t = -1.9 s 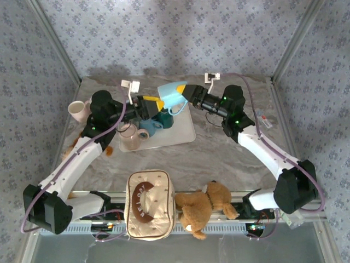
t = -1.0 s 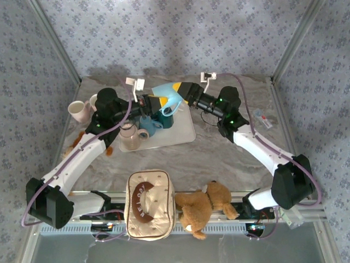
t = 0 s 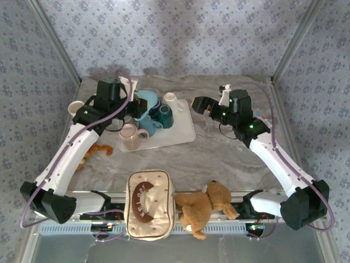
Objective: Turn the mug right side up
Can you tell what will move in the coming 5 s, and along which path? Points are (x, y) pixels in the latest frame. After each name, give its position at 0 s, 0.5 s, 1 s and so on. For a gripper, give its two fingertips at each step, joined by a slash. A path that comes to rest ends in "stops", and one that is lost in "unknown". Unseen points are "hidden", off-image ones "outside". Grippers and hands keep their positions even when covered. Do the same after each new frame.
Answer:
light blue mug: (145, 102) (104, 113) (91, 121) (93, 123) (93, 124) (94, 125) (95, 124) stops
robot's left gripper: (146, 103)/(147, 103) (103, 109)/(104, 108) (99, 118)/(100, 118) (99, 117)/(100, 117) (100, 120)/(100, 120) (101, 122)/(101, 122) (100, 123)/(104, 122) (99, 121)/(104, 119) (100, 109)/(108, 108) (137, 107)/(143, 109) (144, 112)/(151, 115)
robot's right gripper: (193, 102)/(207, 108) (191, 107)/(206, 112) (190, 109)/(205, 113) (191, 111)/(206, 115) (191, 111)/(206, 116) (191, 110)/(206, 115) (191, 110)/(205, 115) (191, 110)/(205, 115) (193, 111)/(209, 115) (184, 111)/(200, 112) (170, 94)/(187, 99)

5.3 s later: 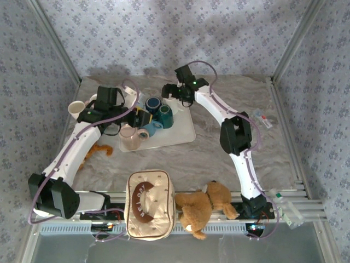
white mug: (172, 103) (172, 103) (172, 103) (172, 102) (172, 99) (172, 96) (178, 94) (182, 88) (182, 86) (180, 84) (178, 82)
robot's left gripper: (145, 113)/(151, 116) (145, 114)/(152, 117) (146, 114)/(152, 118) (146, 114)/(153, 118) (146, 114)/(153, 118) (146, 114)/(153, 118) (148, 112)/(155, 116) (153, 104)/(159, 106) (160, 91)/(164, 92) (165, 84)/(169, 85) (170, 83)/(172, 84)
robot's right gripper: (166, 94)/(183, 98) (165, 96)/(182, 97) (162, 100)/(178, 99) (164, 100)/(176, 98) (165, 101)/(176, 98) (166, 90)/(178, 87) (176, 88)/(187, 90) (189, 79)/(196, 86) (190, 77)/(193, 87) (190, 75)/(191, 86) (187, 73)/(187, 83)

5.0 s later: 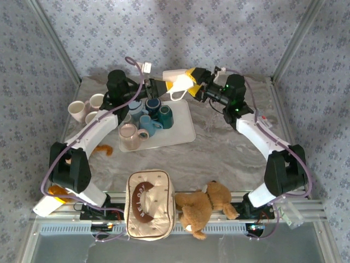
white mug: (178, 82) (174, 82) (171, 82) (168, 82) (168, 83) (168, 84) (168, 84) (169, 85) (171, 87) (183, 87) (197, 85)
robot's left gripper: (170, 83)/(172, 84) (174, 80)/(174, 80) (171, 78)/(172, 78) (166, 77)/(166, 77) (167, 78)/(167, 77) (168, 77)/(169, 77) (168, 78)/(168, 77) (167, 79)/(168, 78) (169, 80)/(170, 77) (169, 80)/(173, 71) (163, 89)/(170, 83)
robot's right gripper: (187, 73)/(186, 83) (187, 70)/(185, 84) (202, 79)/(208, 91) (187, 105)/(203, 97) (171, 110)/(181, 99) (166, 107)/(172, 99) (165, 104)/(170, 99) (165, 101)/(168, 98) (169, 101)/(171, 99) (183, 101)/(185, 99) (197, 94)/(199, 93)

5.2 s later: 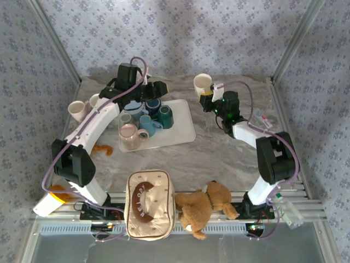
robot's left gripper: (160, 94)/(168, 90) (159, 101)/(168, 101) (157, 100)/(165, 101) (156, 102)/(165, 103) (155, 102)/(163, 103) (153, 102)/(162, 102) (151, 105)/(161, 106) (155, 106)/(168, 109) (155, 108)/(171, 111) (157, 108)/(174, 111) (157, 111)/(173, 116)
robot's right gripper: (201, 94)/(203, 93) (200, 90)/(202, 90) (201, 84)/(202, 84) (200, 87)/(202, 86) (200, 86)/(202, 86) (199, 85)/(206, 84) (204, 85)/(215, 85) (207, 98)/(221, 100) (208, 113)/(221, 116) (212, 117)/(224, 122) (214, 116)/(224, 120)

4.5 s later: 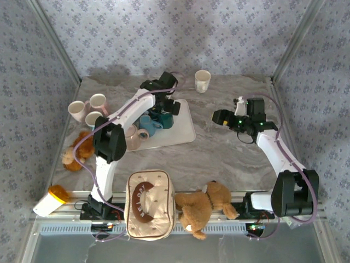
dark green mug: (165, 117) (165, 117) (166, 117) (171, 120) (177, 114) (184, 107) (189, 102) (192, 99) stops
robot's left gripper: (157, 108)/(174, 111) (157, 111)/(173, 116) (159, 112)/(172, 116) (162, 114)/(175, 115) (170, 108)/(181, 106) (173, 99)/(182, 96) (178, 101)/(185, 95) (182, 98)/(187, 92) (183, 99)/(188, 93) (184, 97)/(188, 91) (184, 96)/(189, 90)
robot's right gripper: (212, 117)/(224, 122) (214, 116)/(224, 120) (215, 116)/(226, 121) (217, 117)/(227, 122) (220, 115)/(227, 121) (222, 110)/(227, 115) (221, 102)/(223, 107) (210, 102)/(211, 105) (205, 100)/(205, 102) (203, 97)/(203, 98) (202, 96)/(202, 97)

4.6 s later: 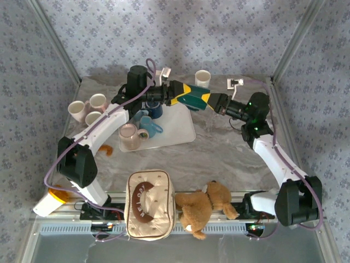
dark green mug: (194, 98) (194, 99) (194, 100) (202, 107) (216, 111) (220, 105) (221, 97) (220, 93) (216, 94) stops
robot's left gripper: (184, 97)/(189, 91) (184, 97)/(189, 90) (181, 100)/(188, 93) (169, 99)/(180, 98) (165, 104)/(178, 104) (165, 108)/(179, 110) (163, 108)/(178, 112) (163, 110)/(178, 117) stops
robot's right gripper: (202, 96)/(203, 97) (202, 96)/(202, 97) (201, 99)/(201, 99) (207, 106)/(208, 106) (218, 111)/(218, 111) (222, 103)/(223, 103) (218, 90)/(219, 90) (215, 92)/(216, 92) (211, 93)/(212, 93) (208, 91)/(212, 89) (207, 91)/(214, 88)

